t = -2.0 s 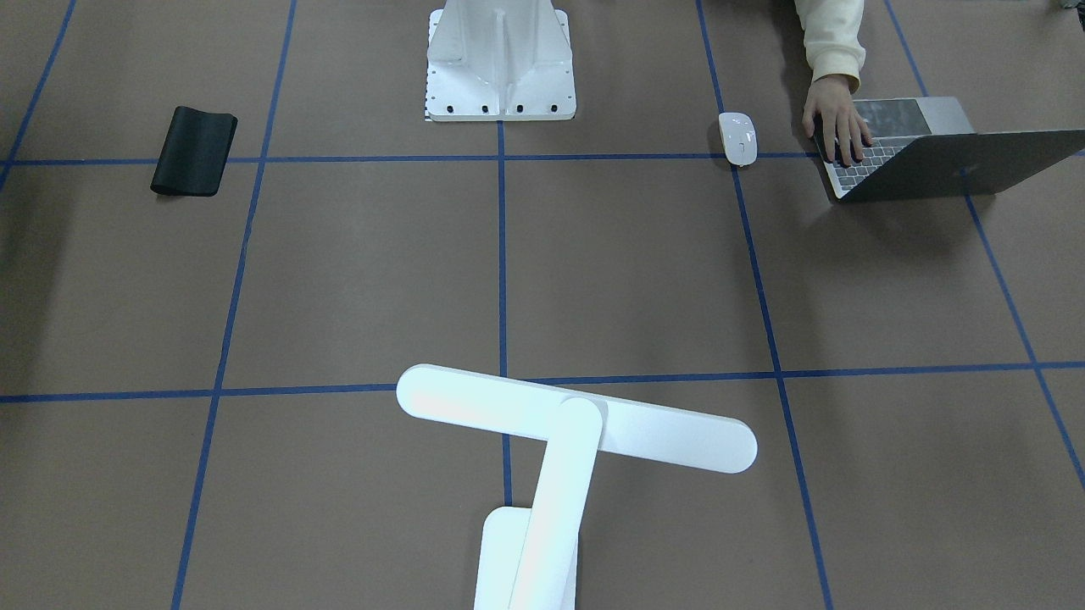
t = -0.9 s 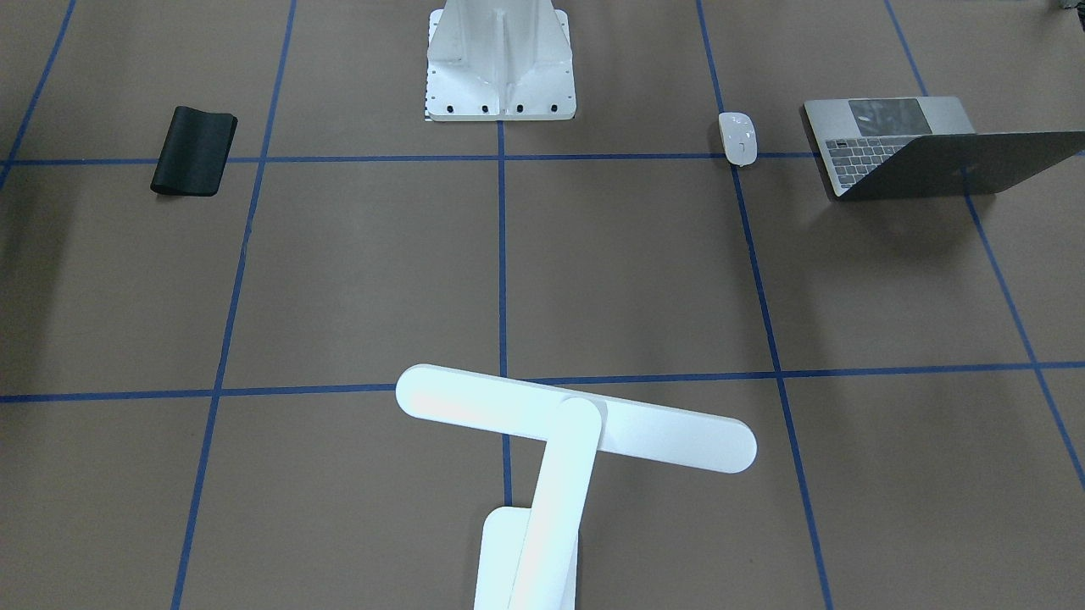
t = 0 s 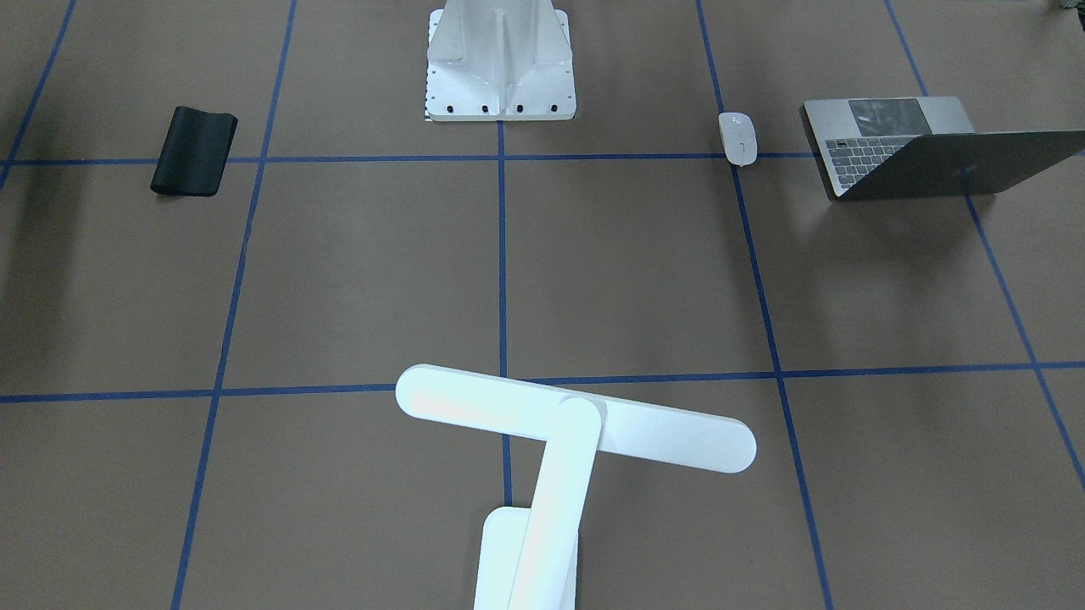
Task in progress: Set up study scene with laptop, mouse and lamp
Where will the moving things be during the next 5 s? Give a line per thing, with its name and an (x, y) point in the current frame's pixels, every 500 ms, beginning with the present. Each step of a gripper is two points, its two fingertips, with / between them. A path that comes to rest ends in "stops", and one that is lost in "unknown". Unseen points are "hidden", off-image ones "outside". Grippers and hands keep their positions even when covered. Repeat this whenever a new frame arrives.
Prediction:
grey laptop: (924, 152) (924, 152) (924, 152) (924, 152) (924, 152) (928, 157) (924, 171) (894, 201) (858, 234) (770, 276) (676, 320)
robot's left gripper: outside outside (1034, 115)/(1049, 163) (1005, 111)/(1015, 159) (994, 122)/(1003, 154) (984, 145)/(984, 148) (971, 158)/(972, 160) (961, 189)/(962, 193) (911, 212)/(912, 216) (772, 246)/(773, 250) (656, 285)/(656, 289)

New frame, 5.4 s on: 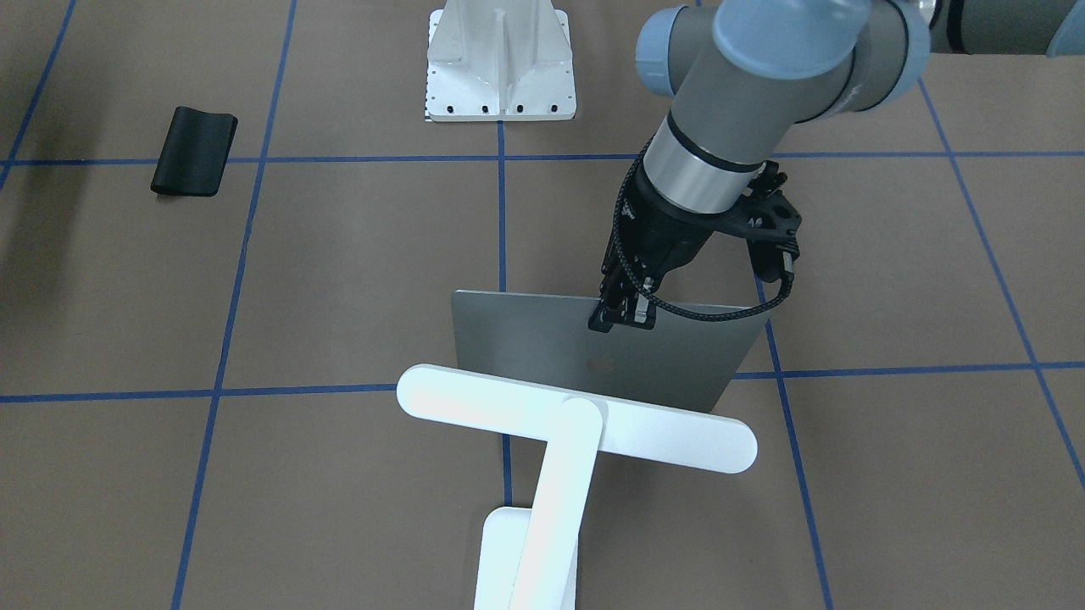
grey laptop: (602, 354) (564, 375) (566, 390) (571, 405) stops
robot's left gripper: (600, 322)/(600, 326) (556, 362)/(556, 365) (560, 390)/(560, 394) (570, 404)/(570, 408) (582, 378)/(576, 413) (668, 296)/(646, 337) (793, 259)/(748, 283) (945, 274)/(881, 279) (1048, 260)/(979, 253) outside/(1041, 229) outside/(1059, 216)
robot's right gripper: outside outside outside outside outside outside outside outside (3, 196)/outside (63, 181)/(21, 182) (130, 157)/(88, 165)

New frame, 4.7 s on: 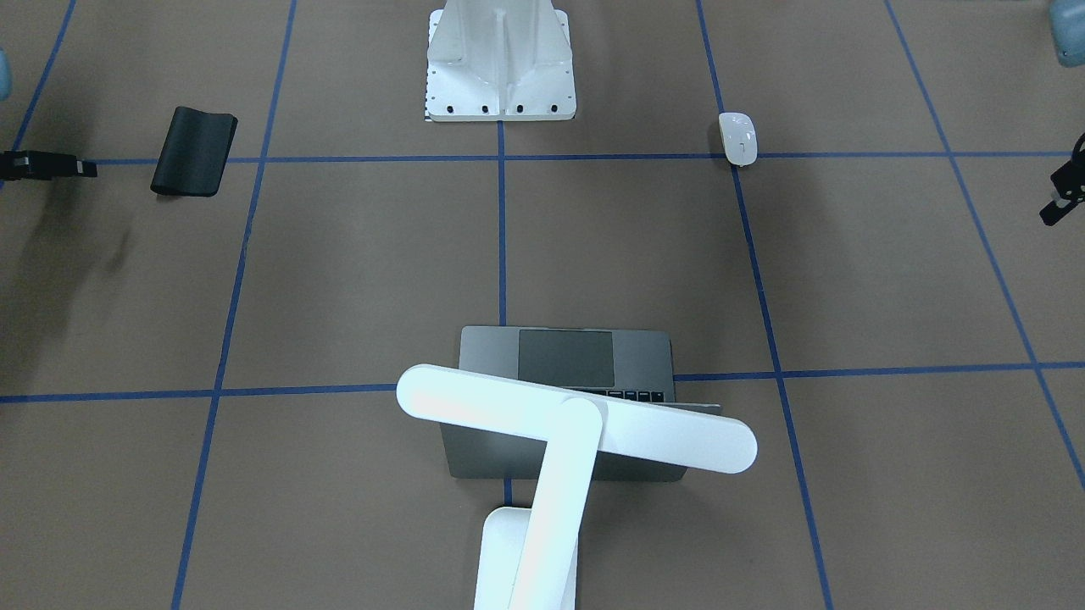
black mouse pad: (193, 151) (193, 151) (193, 151) (201, 150) (206, 155) (202, 168) (193, 204) (182, 255) (206, 284) (272, 286) (338, 288)
robot's left gripper: outside/(1048, 221) outside/(1063, 213) outside/(1079, 207) outside/(1082, 203) outside/(1083, 202) outside outside outside outside outside outside
robot's right gripper: (94, 169)/(52, 173) (153, 150)/(111, 160) (195, 144)/(150, 152) (202, 146)/(157, 153) (188, 148)/(183, 149) (184, 151)/(184, 151) (153, 186)/(152, 186) (149, 225)/(148, 225) (201, 243)/(200, 243) (291, 235)/(290, 235) (350, 238)/(349, 238)

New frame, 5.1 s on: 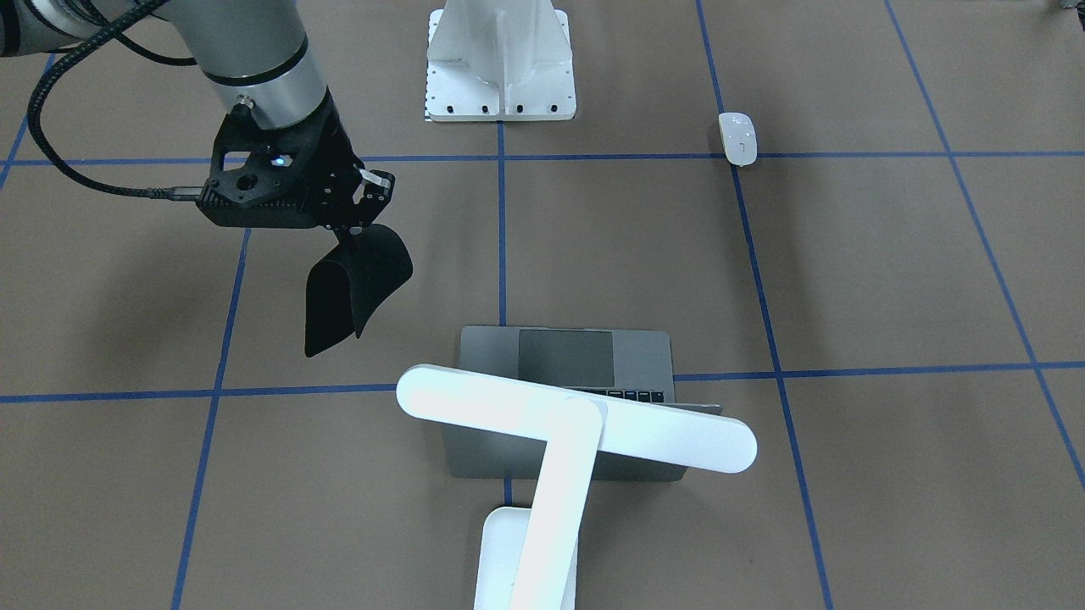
black mouse pad: (354, 288) (388, 336) (400, 352) stops
robot's left gripper: outside outside outside outside outside/(1054, 167) (978, 144)/(927, 148) (869, 142)/(815, 148) (788, 135)/(735, 140) (756, 132)/(705, 134) (772, 137)/(721, 140) (777, 140)/(727, 143)
robot's right gripper: (353, 241)/(352, 241) (373, 252)/(337, 252) (381, 249)/(301, 248) (328, 243)/(253, 239) (242, 230)/(166, 233) (138, 239)/(56, 250) (32, 248)/outside outside outside outside outside

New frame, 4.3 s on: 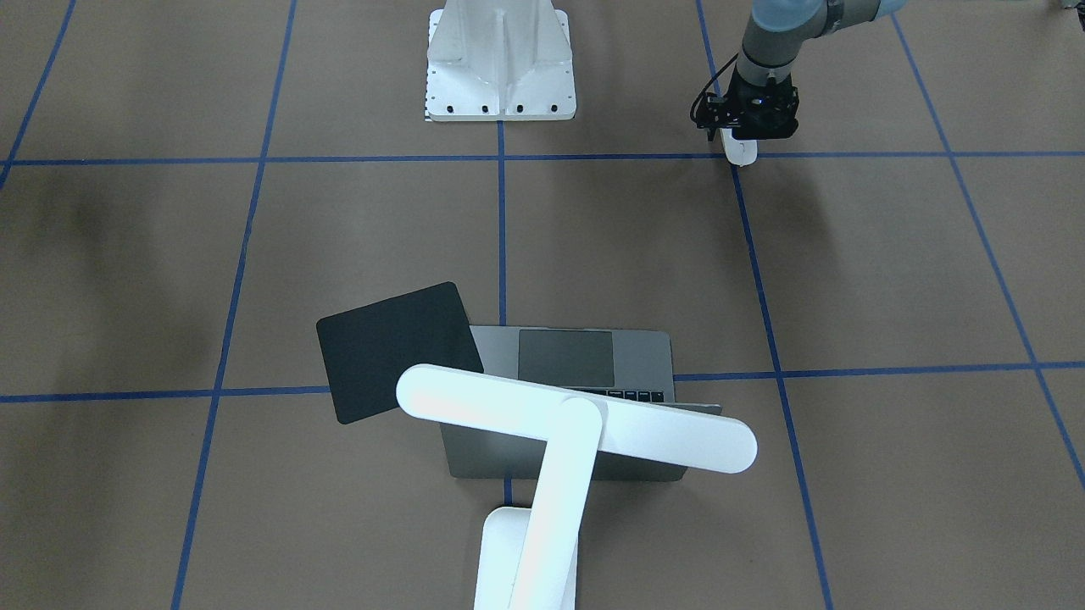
white computer mouse: (737, 137) (742, 138) (747, 140) (750, 141) (720, 145) (664, 168) (596, 202) (528, 235) (447, 279) (428, 298) (415, 314)
robot's left gripper: (764, 136)/(713, 139) (778, 140)/(728, 143) (774, 140)/(728, 143) (765, 141)/(733, 143) (738, 139)/(705, 138) (685, 165)/(651, 160) (618, 202)/(582, 196) (543, 242)/(505, 238) (469, 283)/(428, 283) (432, 308)/(391, 310) (436, 318)/(398, 320)

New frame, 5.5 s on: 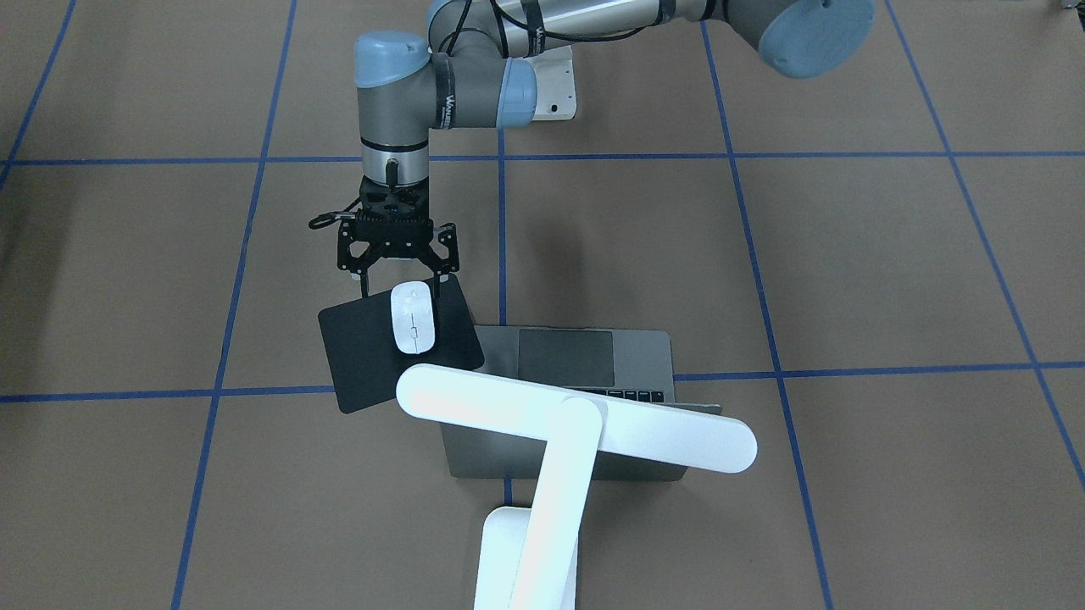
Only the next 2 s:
robot's left gripper: (436, 297)/(372, 296) (550, 245)/(482, 241) (703, 244)/(632, 242) (895, 259)/(820, 256) (1074, 250)/(993, 245)

